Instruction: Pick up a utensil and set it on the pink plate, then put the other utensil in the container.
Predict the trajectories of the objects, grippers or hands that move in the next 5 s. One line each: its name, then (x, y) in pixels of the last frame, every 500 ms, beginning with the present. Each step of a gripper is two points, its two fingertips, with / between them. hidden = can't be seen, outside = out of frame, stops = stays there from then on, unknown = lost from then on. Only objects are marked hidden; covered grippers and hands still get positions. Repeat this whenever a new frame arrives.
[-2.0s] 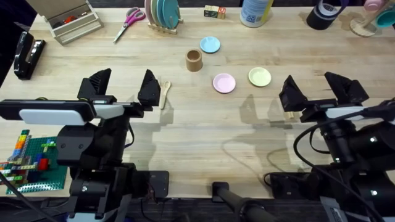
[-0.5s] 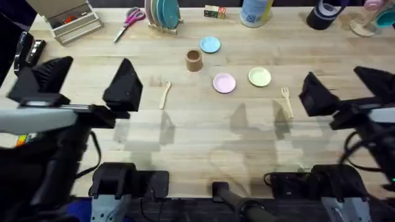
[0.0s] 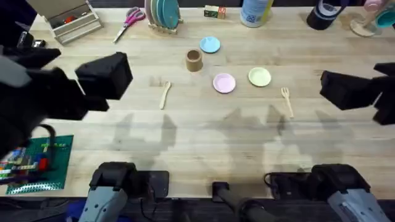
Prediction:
wooden spoon: (165, 94) (165, 94) (165, 94) (165, 94) (165, 94) (165, 94) (165, 94) (166, 95) (168, 95) (174, 94) (200, 81)
robot's left gripper: (59, 50)/(115, 52) (67, 59)/(120, 62) (89, 74)/(133, 76) (105, 68)/(144, 70) (134, 79)/(165, 83) (148, 85)/(174, 90) (156, 88)/(180, 93) (154, 90)/(178, 95) (167, 92)/(167, 92) (175, 91)/(175, 91) (206, 78)/(206, 78)
robot's right gripper: (328, 71)/(377, 65) (322, 69)/(367, 64) (319, 68)/(362, 64) stops

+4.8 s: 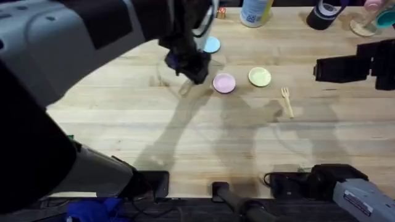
wooden spoon: (192, 83) (213, 77) (225, 72) (224, 78) (222, 81) stops
robot's left gripper: (195, 79)/(195, 79) (217, 73)/(217, 73) (228, 68)/(228, 68) (227, 76)/(227, 76) (225, 79)/(226, 80) (219, 78)/(231, 83) (215, 60)/(241, 72) (202, 45)/(235, 62) (177, 41)/(216, 66) (137, 69)/(178, 98) (122, 94)/(162, 125)
robot's right gripper: (319, 68)/(362, 63) (319, 68)/(362, 63) (319, 68)/(362, 63) (319, 68)/(362, 63) (319, 68)/(362, 63) (319, 68)/(362, 63) (319, 68)/(362, 63) (319, 68)/(362, 63) (319, 69)/(362, 64) (319, 69)/(362, 64) (308, 71)/(347, 67)

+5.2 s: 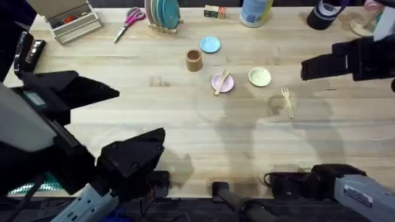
wooden fork: (288, 102) (288, 102) (288, 102) (288, 102) (287, 102) (287, 98) (290, 81) (283, 51) (258, 21) (225, 18) (204, 21)
robot's right gripper: (305, 73)/(344, 69) (299, 84)/(335, 79) (281, 97)/(310, 93) (274, 105)/(301, 101) (277, 103)/(297, 101) (287, 100)/(288, 100) (288, 93)/(288, 93) (283, 47)/(283, 47) (261, 11)/(261, 11) (225, 16)/(225, 15) (199, 22)/(199, 22)

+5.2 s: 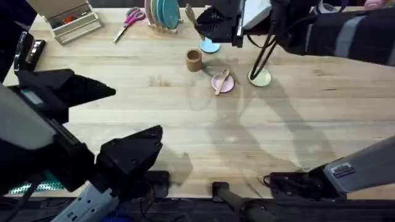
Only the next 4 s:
wooden fork: (195, 22) (191, 31) (188, 38) (188, 49) (188, 55) stops
robot's right gripper: (197, 24)/(197, 24) (192, 32)/(192, 32) (188, 39)/(188, 39) (188, 45)/(189, 43) (185, 48)/(189, 28) (182, 24)/outside (194, 20)/outside (238, 37)/(264, 13) (275, 63)/(308, 33)

